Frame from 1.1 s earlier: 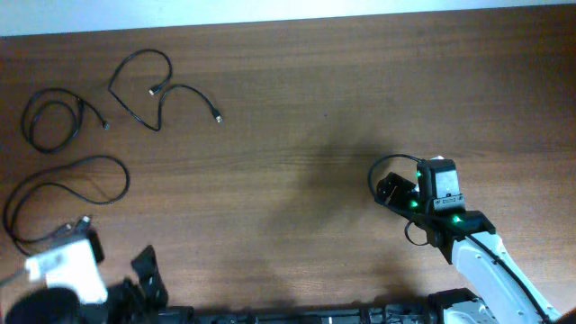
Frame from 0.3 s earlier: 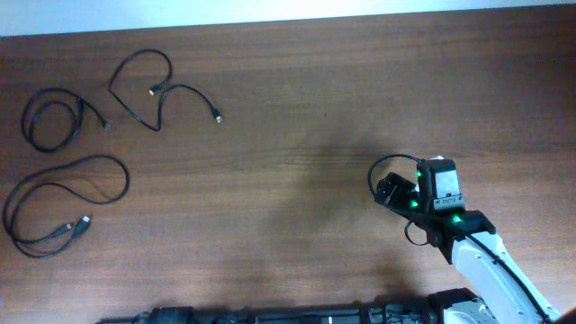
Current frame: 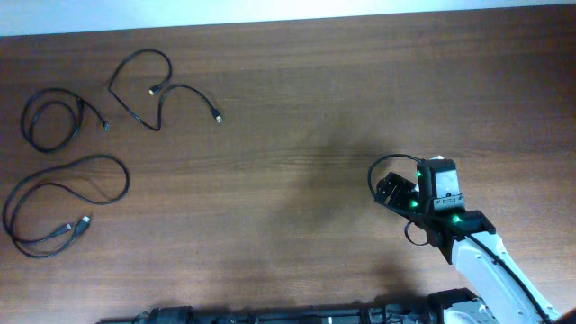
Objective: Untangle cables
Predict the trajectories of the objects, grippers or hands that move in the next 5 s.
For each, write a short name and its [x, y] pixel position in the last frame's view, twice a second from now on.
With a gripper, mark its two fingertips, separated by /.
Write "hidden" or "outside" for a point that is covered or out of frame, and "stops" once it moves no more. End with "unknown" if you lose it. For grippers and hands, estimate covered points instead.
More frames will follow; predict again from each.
robot's left gripper: outside [93, 275]/[155, 261] [132, 196]/[180, 186] [143, 198]/[188, 188] [150, 191]/[200, 193] stops
robot's right gripper: [380, 184]/[414, 203] [380, 185]/[414, 203] [380, 185]/[414, 203] [380, 185]/[414, 203] [380, 185]/[414, 203] [380, 185]/[414, 203] [380, 185]/[414, 203] [380, 185]/[414, 203] [381, 185]/[416, 203] [416, 162]/[450, 177] [465, 165]/[496, 178]

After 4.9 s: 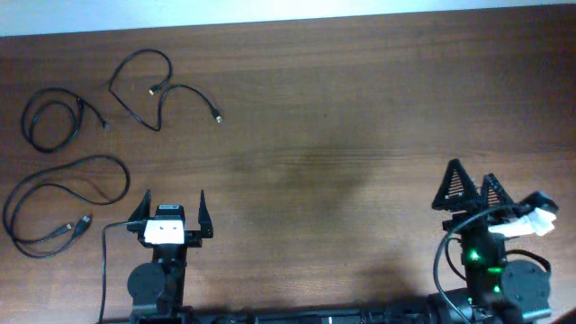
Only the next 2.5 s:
robot's right gripper: [454, 161]/[486, 175] [446, 167]/[477, 183] [439, 163]/[469, 176] [408, 176]/[454, 175] stops

